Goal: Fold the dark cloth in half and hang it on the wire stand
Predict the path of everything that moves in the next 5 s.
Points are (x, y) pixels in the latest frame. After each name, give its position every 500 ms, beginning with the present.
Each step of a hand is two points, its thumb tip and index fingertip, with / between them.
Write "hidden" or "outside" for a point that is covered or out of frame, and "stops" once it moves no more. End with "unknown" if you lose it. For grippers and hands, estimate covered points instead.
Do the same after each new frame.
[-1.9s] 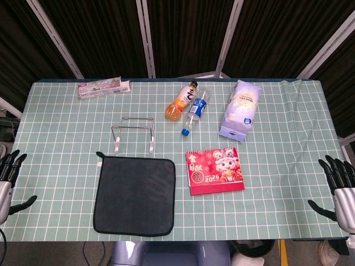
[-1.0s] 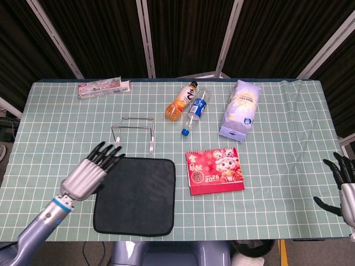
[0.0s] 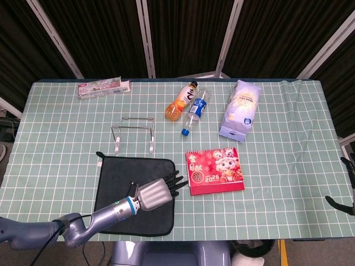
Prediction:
dark grey and blue cloth: (135, 196) (135, 196) (135, 196) (135, 196) (135, 196) (134, 196) (132, 196) (126, 196) (121, 195) (117, 195) (116, 194)
left robot hand: (169, 195)/(179, 193) (171, 199)/(183, 197) (171, 198)/(182, 196) (171, 197)/(183, 195) (170, 196)/(178, 194) (170, 195)/(177, 194) (166, 194)/(172, 193) (146, 194)/(150, 193) (128, 194)/(132, 193) (116, 192)/(120, 191) (112, 191)/(115, 189)

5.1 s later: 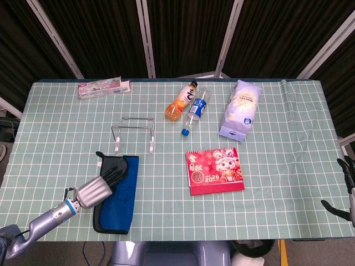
left robot hand: (111, 191)/(115, 189) (104, 190)/(117, 182) (84, 200)/(105, 179) (87, 215)/(99, 203) (97, 218)/(108, 211) (103, 219)/(114, 214) (101, 218)/(112, 214) (96, 218)/(106, 213) (90, 219)/(104, 211) (93, 203)/(112, 177) (105, 174)/(118, 146)

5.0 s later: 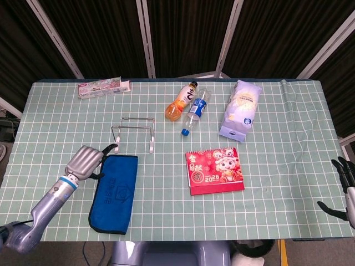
dark grey and blue cloth: (114, 194) (114, 194) (114, 194) (114, 194) (114, 195) (114, 195) (114, 195) (113, 191) (114, 174) (122, 149) (127, 133)
left robot hand: (104, 175)/(118, 146) (120, 167)/(130, 148) (127, 165)/(134, 150) (128, 165)/(134, 153) (127, 165)/(132, 156) (125, 166)/(128, 161) (122, 167)/(124, 164) (117, 164)/(121, 161) (108, 154)/(112, 149) (114, 134)/(117, 129) (120, 119)/(123, 114)

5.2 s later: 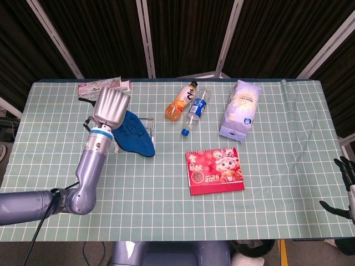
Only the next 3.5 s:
dark grey and blue cloth: (129, 128) (130, 125) (134, 122) (135, 121) (135, 126) (135, 131) (135, 137) (135, 137)
left robot hand: (121, 113)/(125, 109) (129, 108)/(133, 103) (139, 104)/(143, 100) (140, 101)/(144, 97) (138, 109)/(142, 105) (134, 115)/(137, 101) (125, 119)/(130, 81) (80, 138)/(77, 94)

